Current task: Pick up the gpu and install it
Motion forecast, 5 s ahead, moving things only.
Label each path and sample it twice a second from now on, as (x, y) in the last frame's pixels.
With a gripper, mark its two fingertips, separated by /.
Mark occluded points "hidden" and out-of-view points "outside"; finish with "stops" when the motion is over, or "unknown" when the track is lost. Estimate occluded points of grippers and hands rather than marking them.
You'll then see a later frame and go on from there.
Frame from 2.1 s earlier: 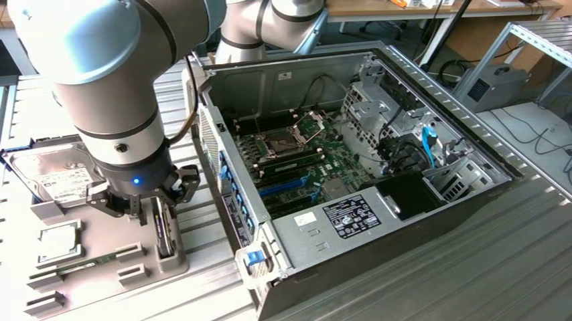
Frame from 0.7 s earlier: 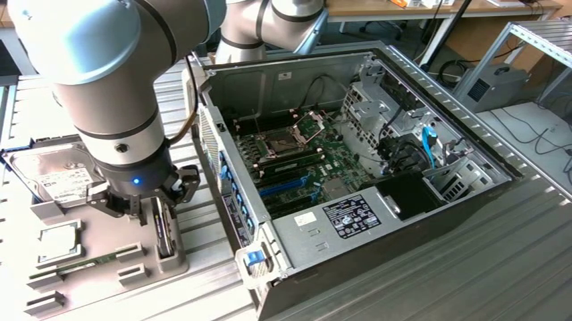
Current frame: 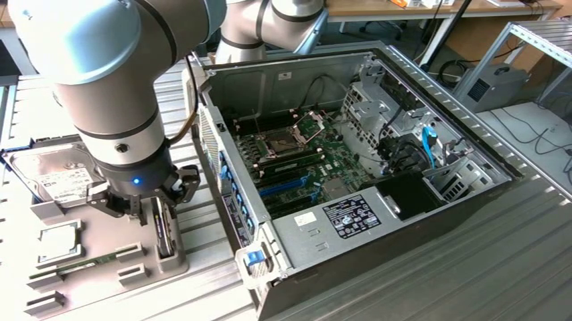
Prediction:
graphics card: (162, 225) (162, 225) (160, 221) (157, 213) (153, 204) (150, 197) (147, 189) (144, 180) (141, 171) (138, 163) (135, 154)
gripper: (174, 214)/(148, 220) (174, 214)/(148, 220) (167, 216)/(155, 219) (164, 209)/(152, 212) (159, 193)/(146, 196) (158, 188)/(144, 191) (155, 178)/(141, 181) (152, 171)/(138, 174) (149, 162)/(134, 165) (145, 150)/(130, 153) (143, 140)/(126, 143)

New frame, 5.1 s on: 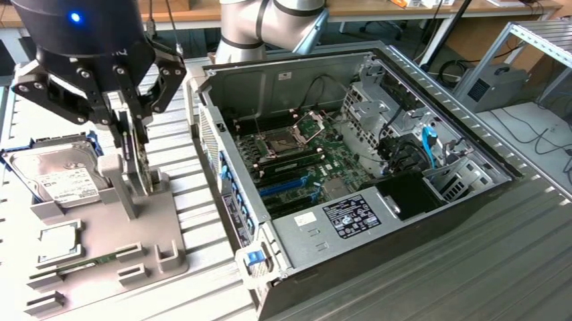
graphics card: (135, 152) (133, 146) (131, 139) (129, 133) (130, 128) (135, 125) (145, 122) (159, 118) (175, 114) (194, 110) (214, 107)
gripper: (142, 139)/(125, 142) (139, 129)/(122, 132) (135, 117)/(117, 120) (134, 114)/(116, 117) (136, 114)/(118, 117) (143, 113)/(125, 115) (153, 111)/(136, 114) (165, 109)/(148, 111) (184, 106)/(167, 108) (200, 103)/(184, 105) (218, 100)/(203, 102)

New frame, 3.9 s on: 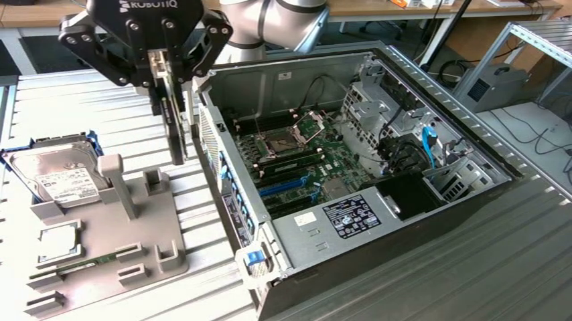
graphics card: (171, 114) (190, 111) (210, 108) (229, 105) (249, 102) (264, 100) (275, 98) (287, 95) (299, 93) (311, 91) (323, 88)
gripper: (179, 107)/(162, 109) (196, 103)/(180, 106) (214, 101)/(198, 103) (238, 96)/(224, 98) (257, 93)/(244, 95) (272, 90)/(259, 92) (284, 88)/(271, 90) (295, 86)/(283, 87) (306, 83)/(294, 85) (317, 81)/(305, 83) (327, 79)/(316, 81)

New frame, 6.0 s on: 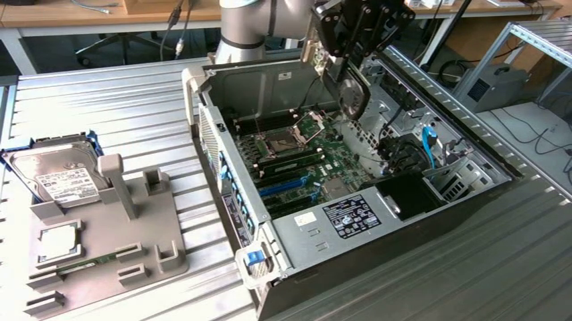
graphics card: (343, 83) (354, 80) (363, 78) (371, 76) (379, 74) (387, 72) (387, 72) (386, 73) (384, 77) (382, 81) (381, 82)
gripper: (349, 75)/(339, 76) (361, 72)/(351, 74) (370, 70)/(361, 72) (379, 69)/(370, 70) (388, 67)/(379, 68) (395, 66)/(386, 67) (395, 66)/(386, 67) (394, 67)/(386, 69) (392, 72)/(383, 74) (390, 76)/(381, 77) (389, 78)/(381, 79)

